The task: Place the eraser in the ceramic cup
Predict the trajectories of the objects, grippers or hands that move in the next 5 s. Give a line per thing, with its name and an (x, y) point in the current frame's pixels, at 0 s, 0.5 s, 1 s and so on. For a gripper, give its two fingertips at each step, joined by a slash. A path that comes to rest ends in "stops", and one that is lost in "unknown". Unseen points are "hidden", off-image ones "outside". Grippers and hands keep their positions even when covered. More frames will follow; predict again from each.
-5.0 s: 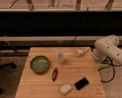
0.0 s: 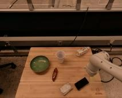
robot's right gripper: (90, 83)/(83, 70) (89, 85)/(82, 72) (89, 85)/(81, 73) (89, 86)/(80, 74) (89, 87)/(79, 75) (89, 87)/(79, 75) (89, 87)/(79, 76) (90, 87)/(79, 76) (90, 88)/(79, 77) (89, 90)/(79, 79) (86, 86)/(82, 82)

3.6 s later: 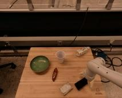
black eraser: (82, 84) (82, 84) (82, 84) (82, 84) (82, 81) (81, 78) (81, 76) (80, 73) (80, 70) (78, 67) (76, 63)
robot's right gripper: (89, 87)/(79, 76) (90, 89)/(79, 77) (89, 89)/(80, 79) (86, 86)/(82, 82) (85, 83)/(84, 82) (85, 81)/(84, 80) (85, 77)/(84, 77) (84, 73)/(83, 72) (82, 69)/(81, 69) (80, 66)/(79, 65) (78, 63)/(77, 63)

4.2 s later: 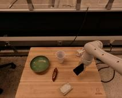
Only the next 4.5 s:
black eraser: (80, 69) (77, 65) (75, 62) (72, 59) (68, 56) (65, 54) (64, 53) (62, 52) (61, 50) (60, 50)
robot's right gripper: (82, 68)/(81, 68) (78, 64)/(78, 64) (77, 62)/(76, 61) (74, 58)/(73, 58) (71, 56)/(70, 55) (69, 55)/(67, 53) (66, 53)/(65, 52) (64, 52)/(63, 51) (64, 50)/(61, 49) (66, 52)/(57, 47)

